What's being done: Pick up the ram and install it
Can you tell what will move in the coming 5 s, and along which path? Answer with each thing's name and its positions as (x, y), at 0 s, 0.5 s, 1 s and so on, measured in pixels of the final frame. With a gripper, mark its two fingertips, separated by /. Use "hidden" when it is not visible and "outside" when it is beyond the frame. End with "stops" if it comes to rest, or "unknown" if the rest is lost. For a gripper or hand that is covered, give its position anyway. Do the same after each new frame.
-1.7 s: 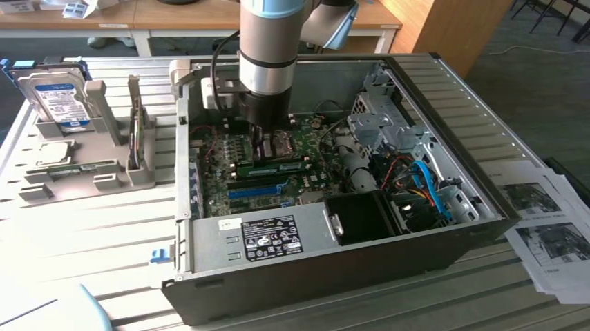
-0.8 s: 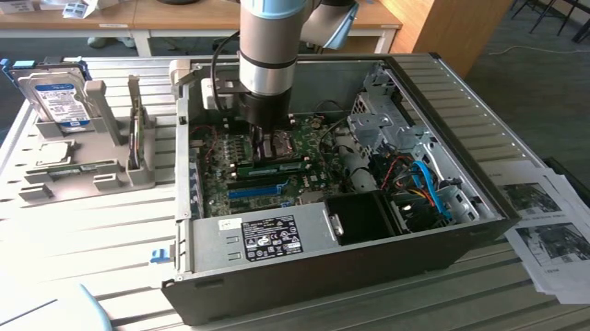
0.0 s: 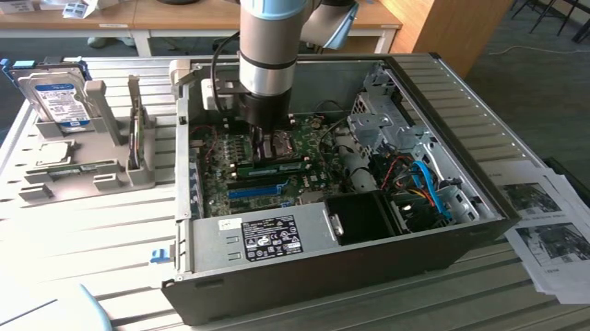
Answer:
black robot gripper: (259, 165)/(259, 163) (259, 165)/(259, 163) (259, 165)/(259, 162) (259, 165)/(259, 162) (259, 164)/(259, 161) (259, 161)/(259, 158) (260, 158)/(260, 155) (260, 154)/(260, 152) (261, 150)/(261, 147) (261, 145)/(261, 142) (261, 139)/(261, 136)

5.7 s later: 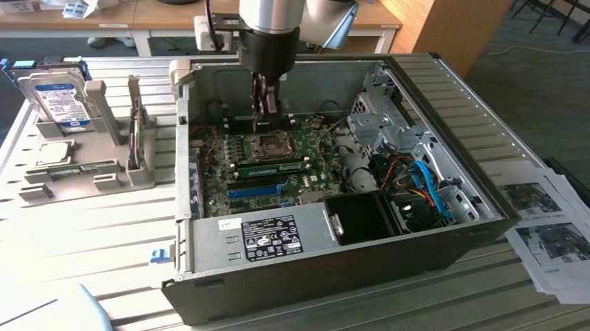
black robot gripper: (262, 131)/(262, 129) (262, 128)/(262, 125) (262, 125)/(262, 123) (262, 124)/(262, 121) (265, 124)/(265, 121) (269, 123)/(269, 120) (274, 123)/(274, 120) (276, 121)/(276, 118) (276, 119)/(276, 116) (277, 115)/(277, 113) (277, 113)/(277, 111)

